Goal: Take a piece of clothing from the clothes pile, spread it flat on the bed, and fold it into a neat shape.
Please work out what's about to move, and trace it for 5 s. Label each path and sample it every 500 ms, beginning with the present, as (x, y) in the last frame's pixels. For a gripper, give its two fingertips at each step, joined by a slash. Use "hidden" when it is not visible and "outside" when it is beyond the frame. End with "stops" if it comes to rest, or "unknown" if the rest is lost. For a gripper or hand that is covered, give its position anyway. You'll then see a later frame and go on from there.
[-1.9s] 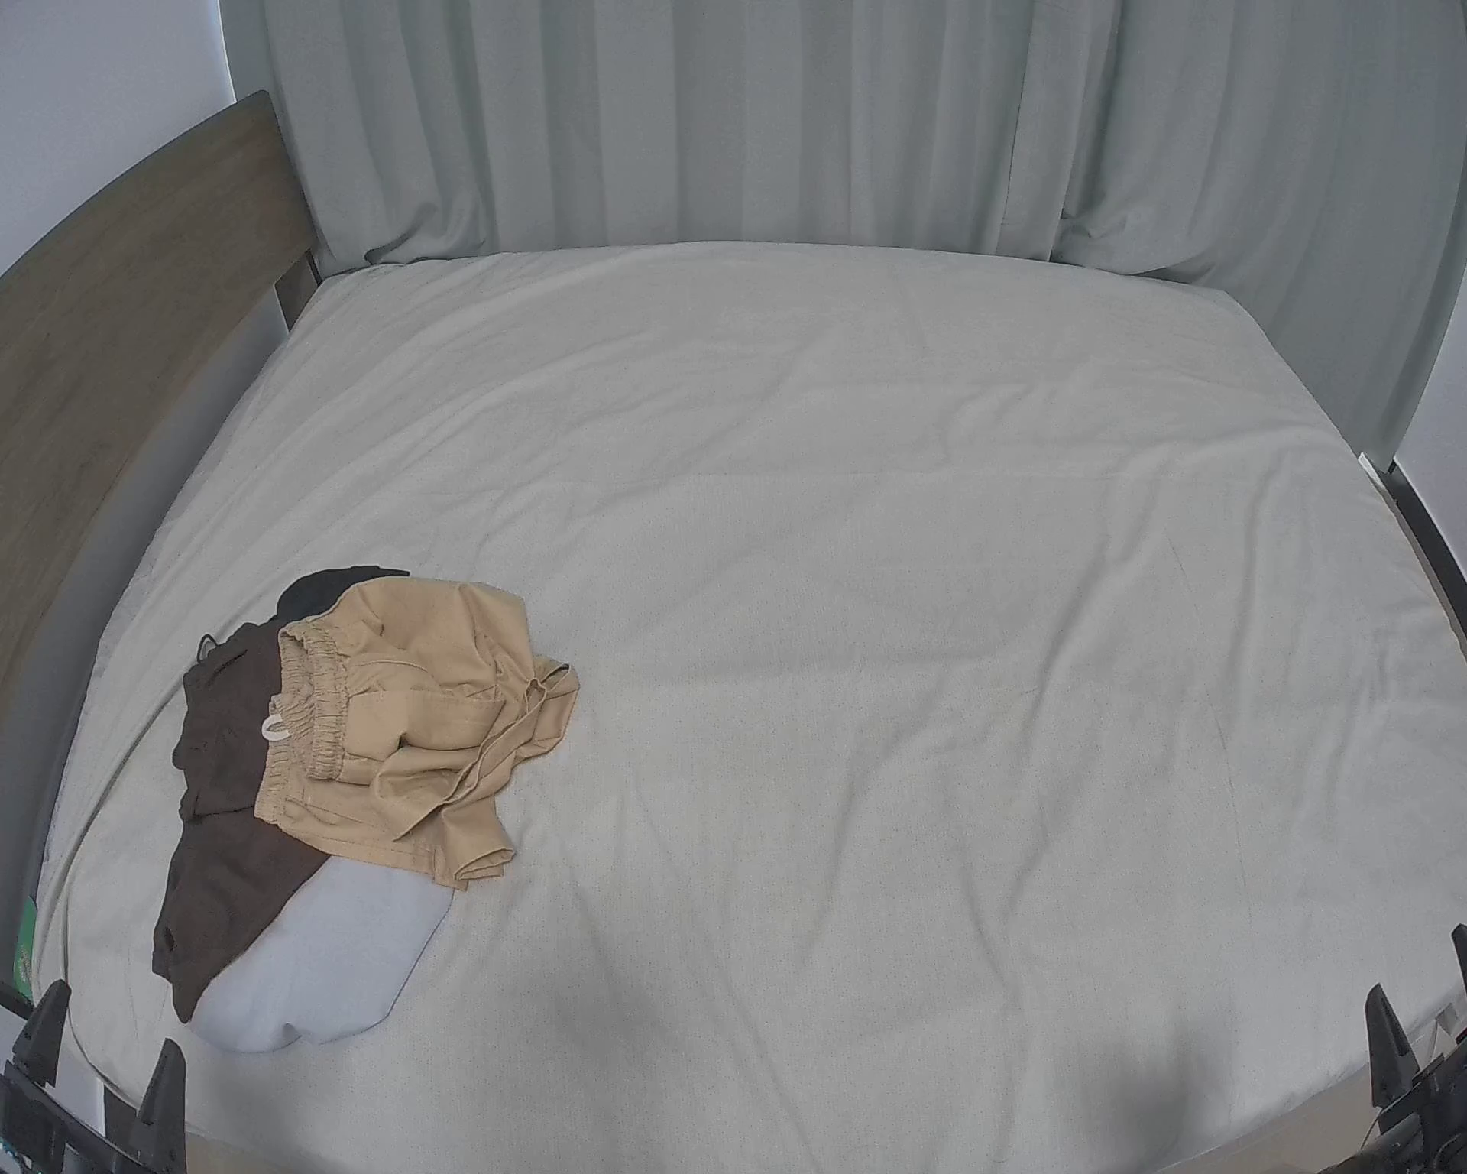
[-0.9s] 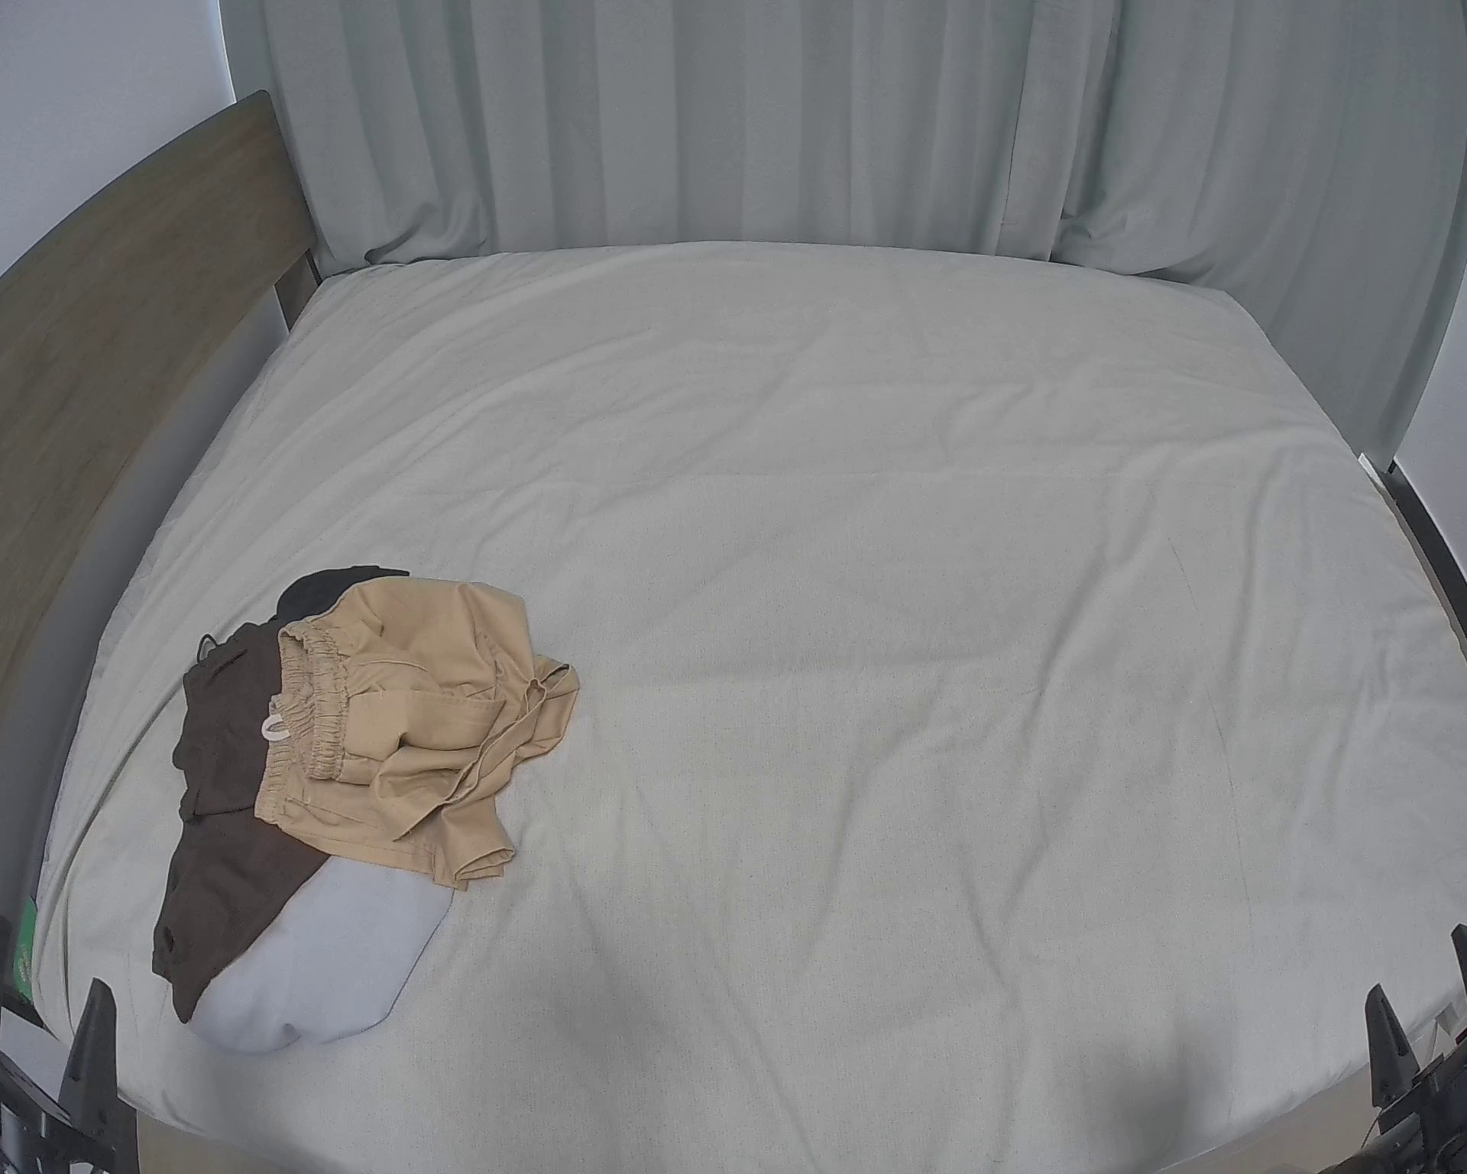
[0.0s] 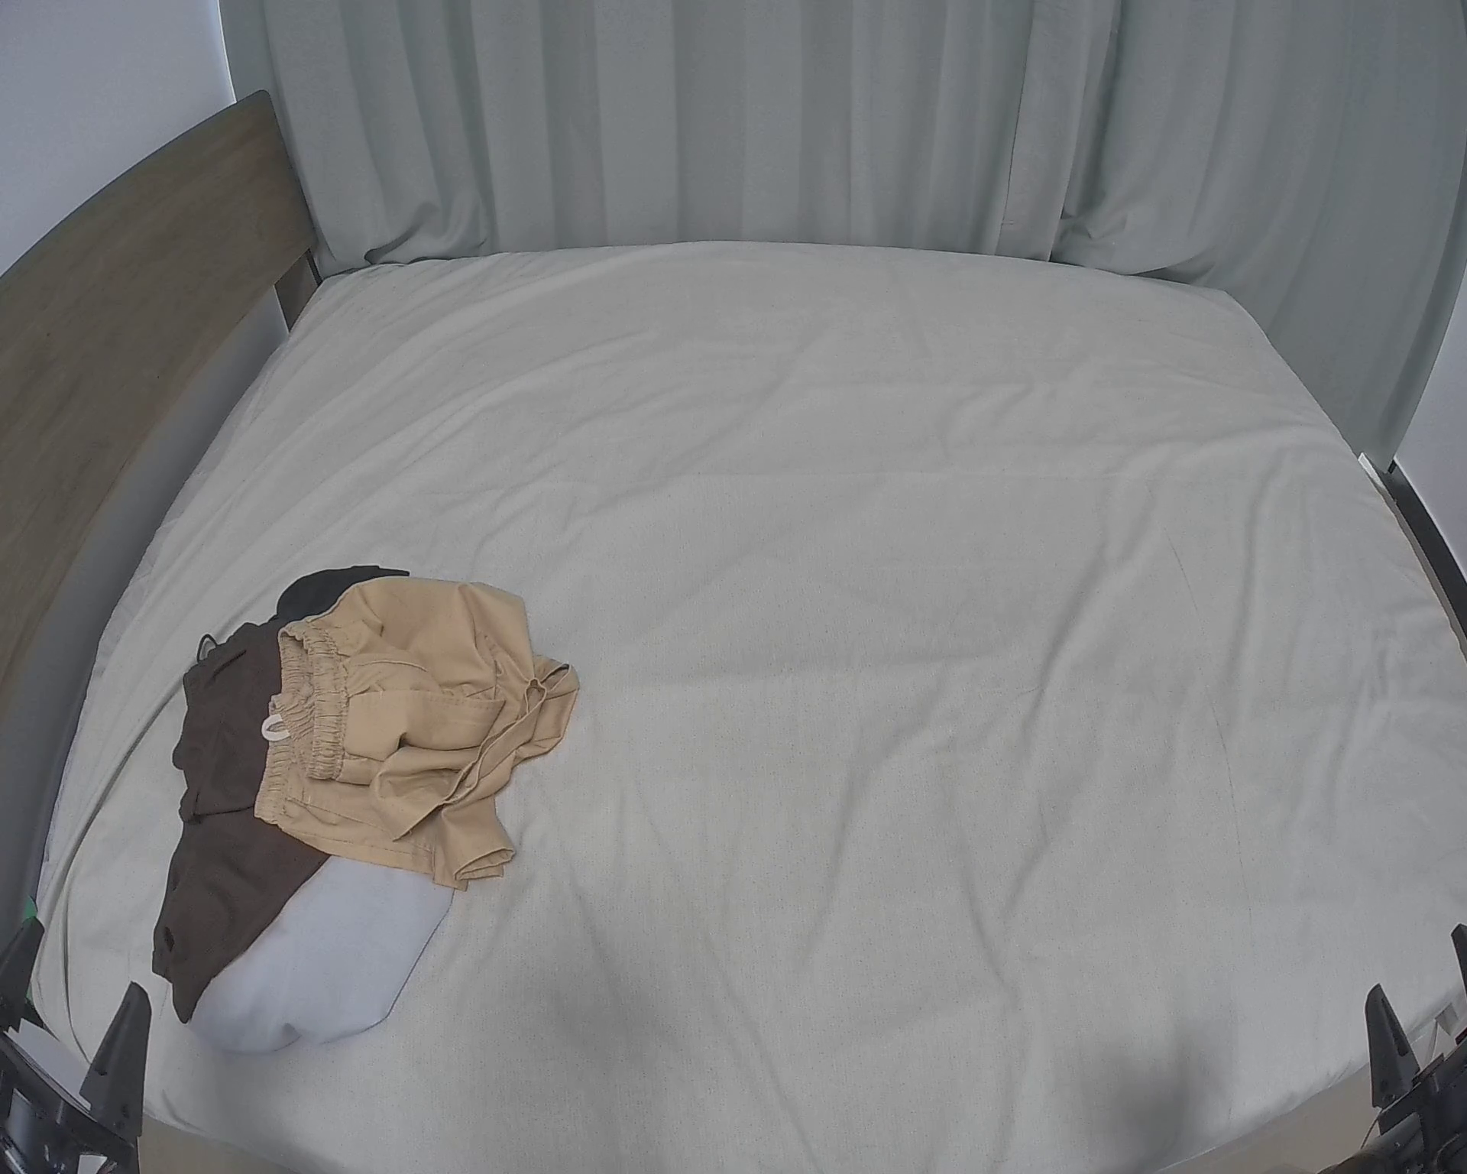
robot's left gripper: (42, 923)/(138, 988) (53, 896)/(124, 937) (98, 841)/(173, 863) (172, 806)/(254, 821) (229, 751)/(307, 755) (266, 730)/(341, 719) (286, 714)/(362, 698) (287, 712)/(357, 693) (305, 708)/(372, 688) (319, 704)/(386, 685) (341, 707)/(408, 691)

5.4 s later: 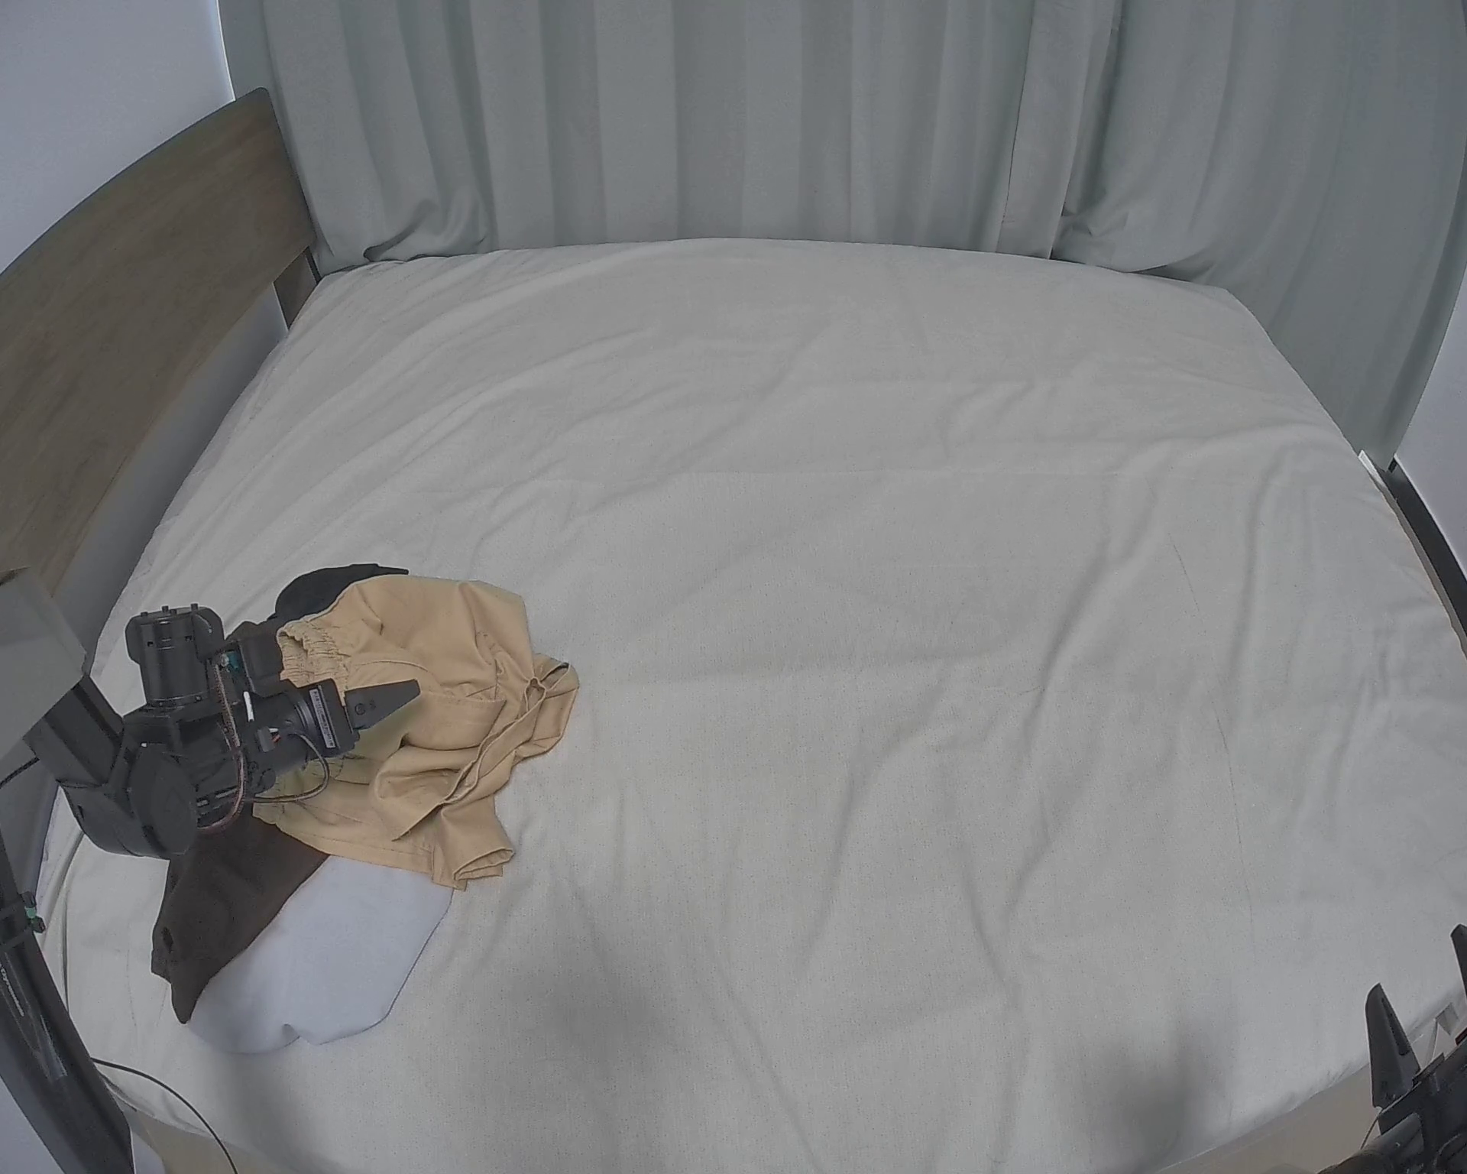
tan drawstring shorts: (413, 729) (416, 728) (422, 727) (429, 727) (449, 727) (476, 725) (497, 731) (507, 728) (549, 727) (637, 745) (633, 775)
robot's left gripper: (350, 706)/(417, 691) (379, 695)/(383, 694) (387, 700)/(392, 700) (397, 707)/(401, 707) (436, 730)/(441, 731) (474, 742)/(478, 743) (493, 723)/(498, 721) (462, 602)/(465, 596) (490, 541)/(492, 532) (464, 433)/(462, 420) (464, 564)/(465, 555)

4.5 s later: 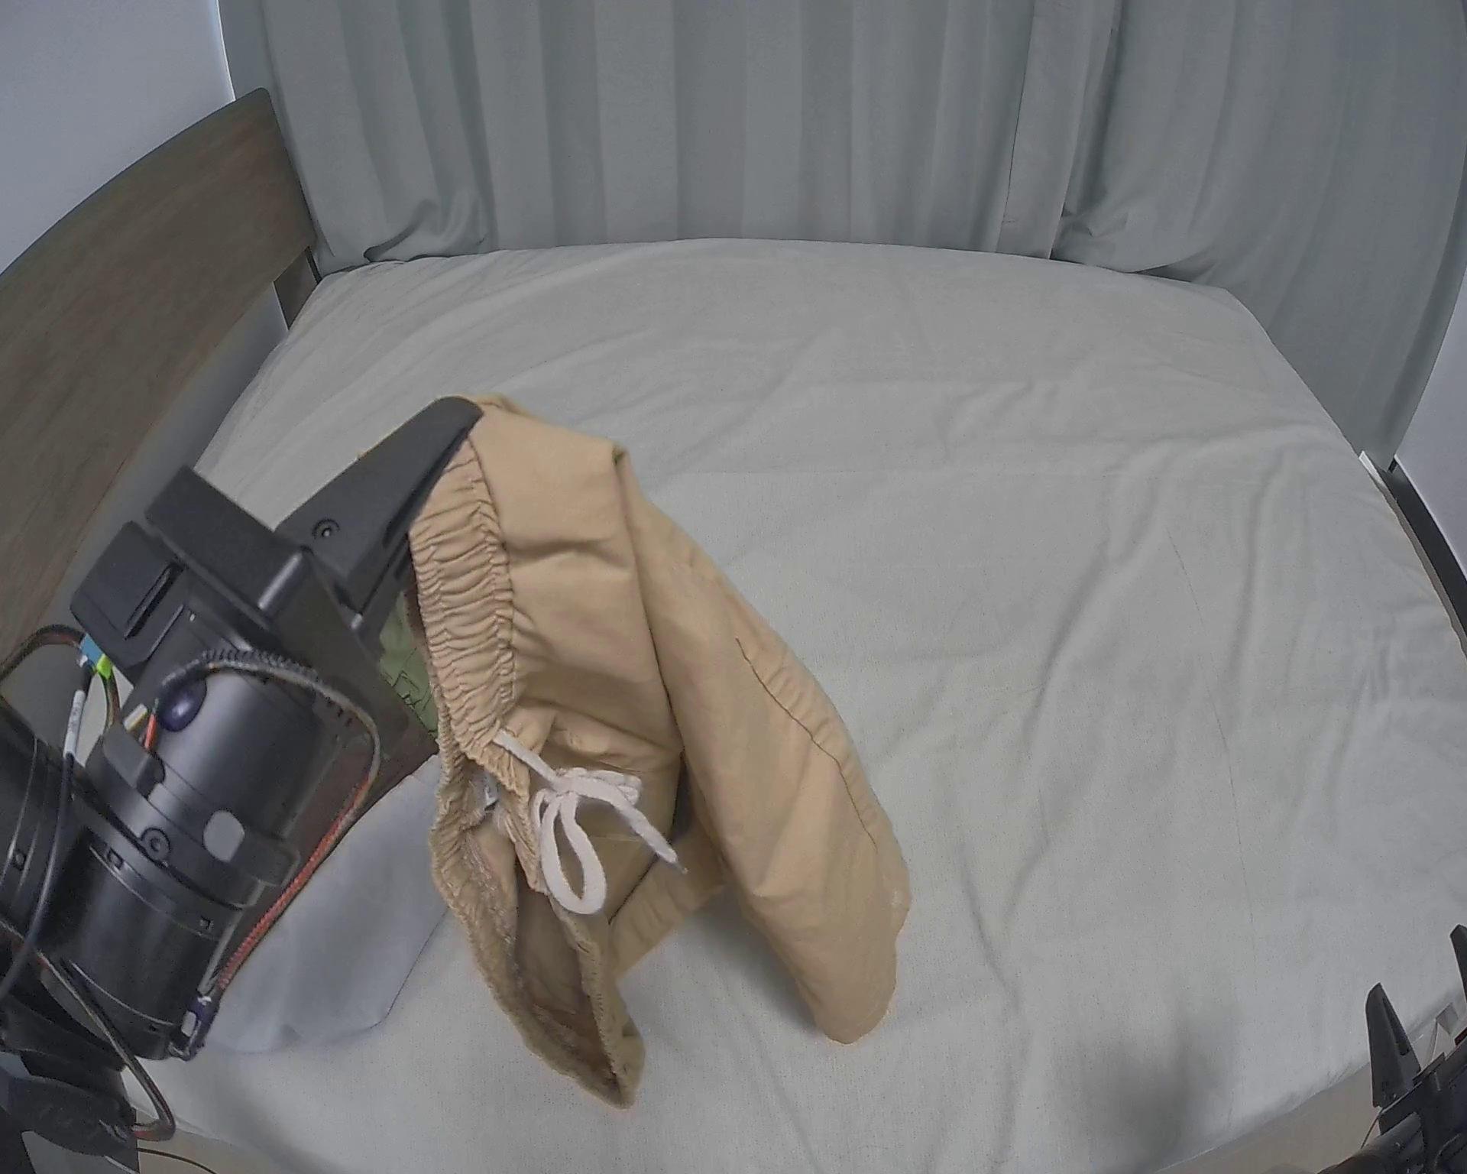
tan drawstring shorts: (637, 745) (633, 775) (694, 823) (870, 845) (1045, 867) (879, 895) (825, 902) (794, 899) (761, 895) (749, 900) (752, 908)
robot's left gripper: (464, 433)/(462, 420) (464, 564)/(465, 555) (653, 679)/(658, 672) (1082, 784)/(1091, 781) (1131, 474)/(1138, 463) (816, 692)/(823, 689) (691, 720)/(697, 718) (558, 709)/(564, 707) (473, 718)/(479, 718) (466, 749)/(471, 753) (462, 801)/(467, 805)

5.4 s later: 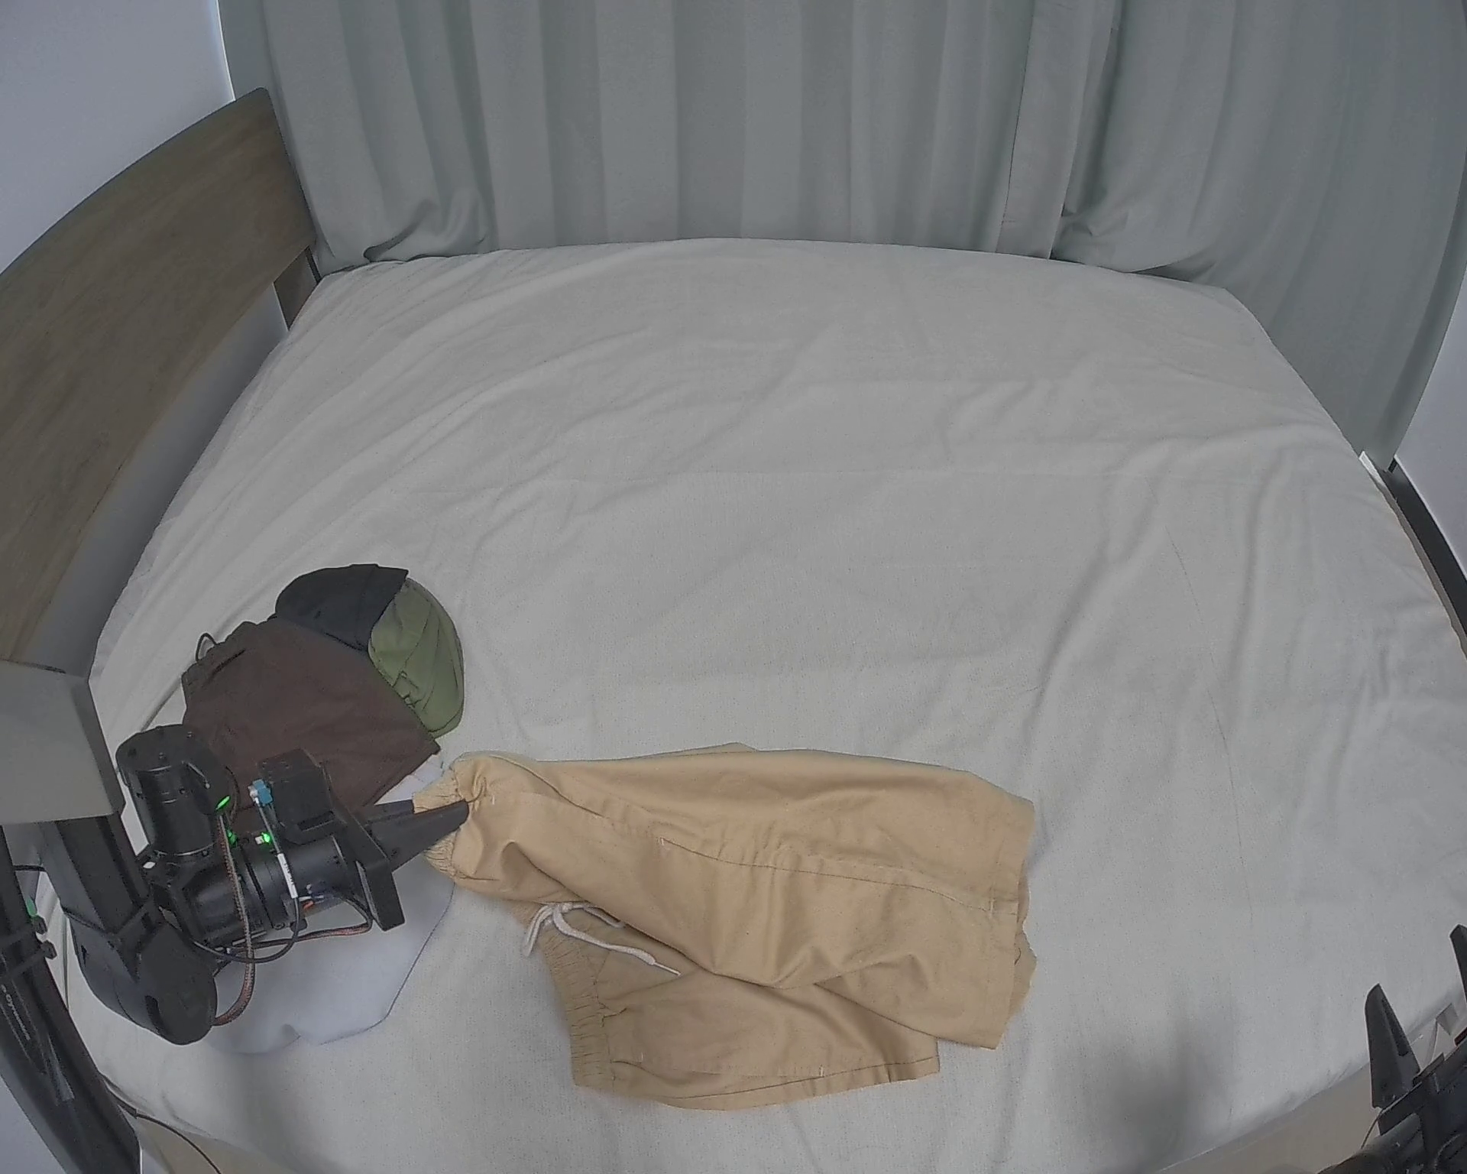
robot's right gripper: (1377, 987)/(1456, 929) (1376, 989)/(1456, 926) outside (1377, 940)/(1437, 835) (1313, 985)/(1365, 864) (1228, 963)/(1270, 869) (1170, 866)/(1200, 831) (1099, 870)/(1144, 852) (1058, 870)/(1111, 864) (1027, 860)/(1082, 860) (998, 875)/(1055, 884)

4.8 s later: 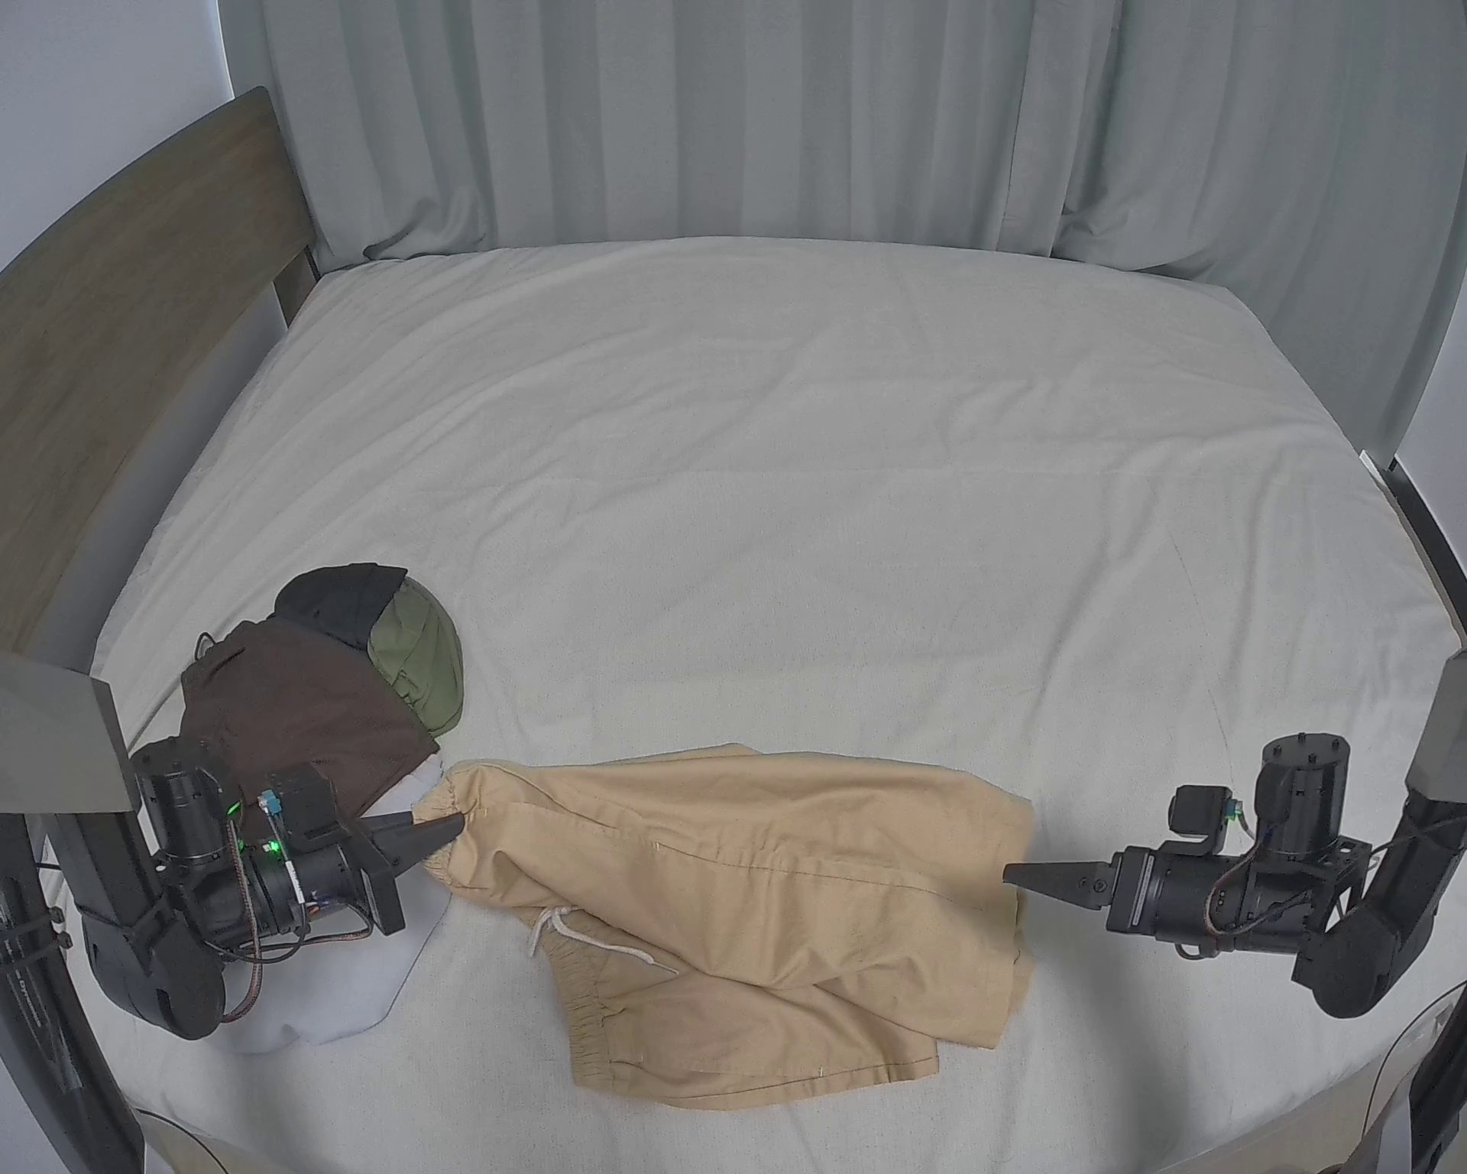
robot's right gripper: (1008, 867)/(1064, 877) (980, 889)/(1037, 903) (947, 893)/(1007, 914) (982, 879)/(985, 881) (1003, 857)/(1005, 858) (974, 842)/(1011, 856) (935, 842)/(983, 858) (937, 845)/(969, 855) (952, 855)/(955, 856) (916, 858)/(968, 870) (941, 865)/(943, 866)

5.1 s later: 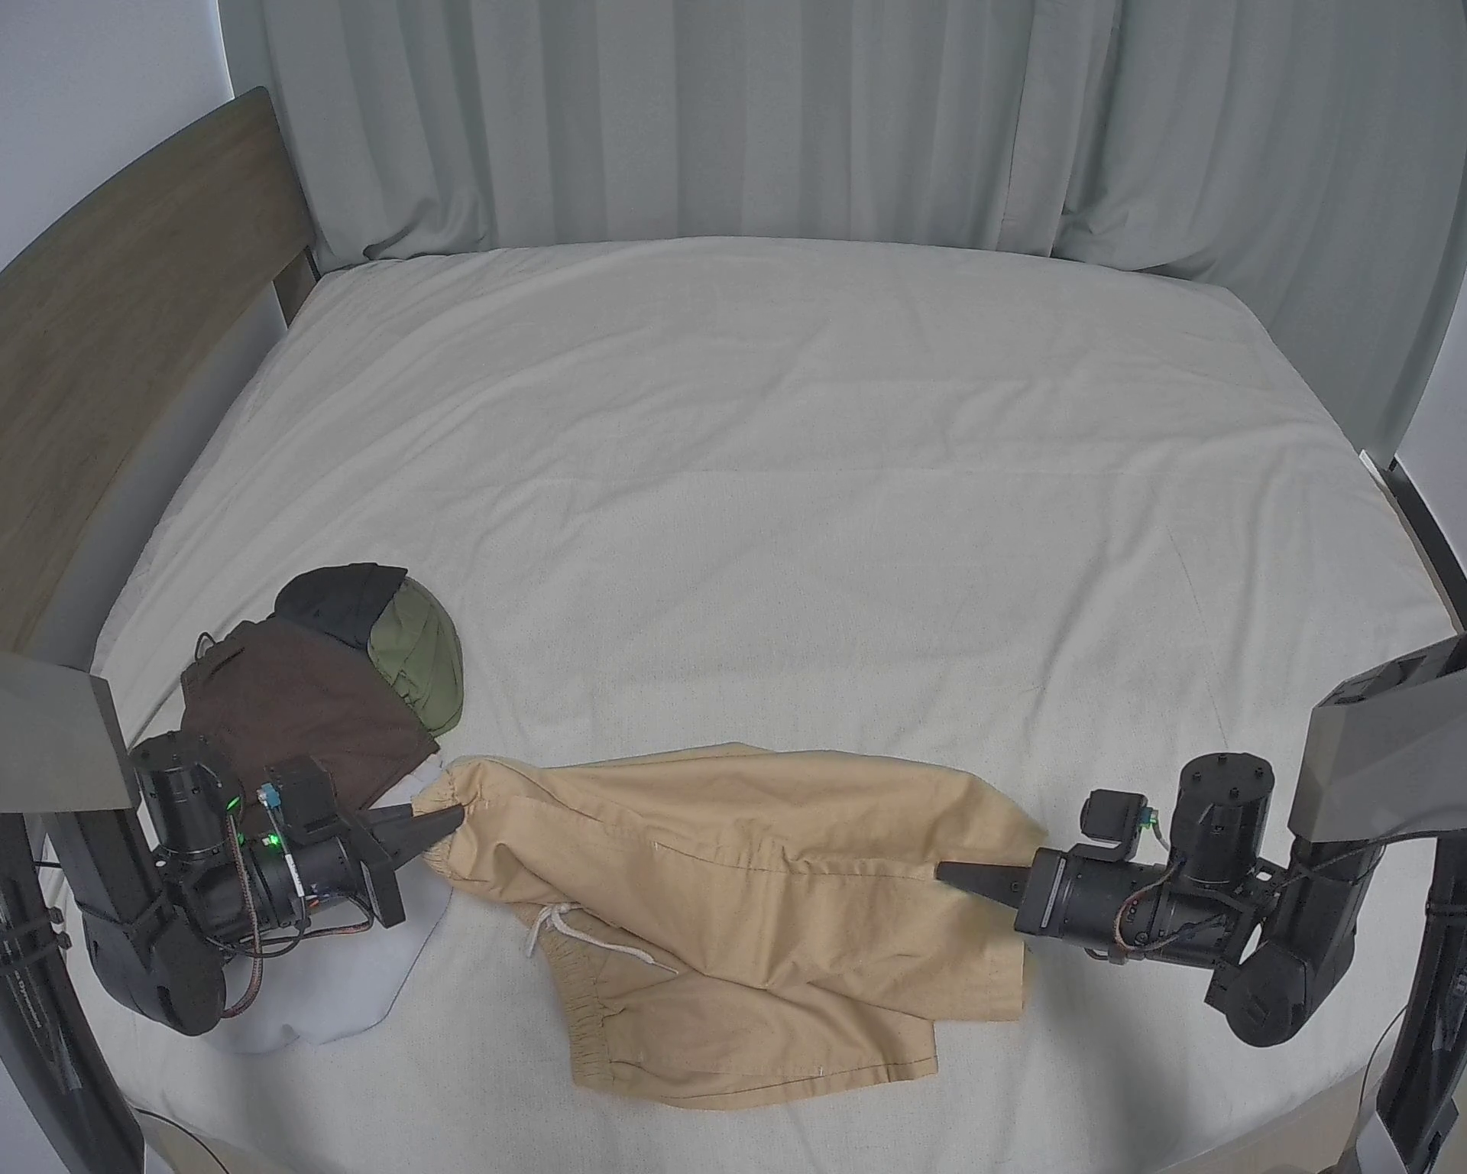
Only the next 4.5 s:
tan drawstring shorts: (754, 908) (747, 892) (731, 853) (736, 827) (740, 805) (745, 793) (747, 786) stops
robot's left gripper: (456, 810)/(460, 813) (450, 736)/(455, 739) (441, 669)/(445, 672) (434, 642)/(438, 645) (425, 617)/(429, 620) stops
robot's right gripper: (941, 864)/(944, 865) (960, 812)/(963, 813) (988, 747)/(989, 748) (1012, 693)/(1014, 694) (1036, 646)/(1038, 647) (1059, 611)/(1060, 613) (1073, 597)/(1075, 599) (1088, 591)/(1090, 591) (1097, 585)/(1099, 586) (1102, 586)/(1104, 586)

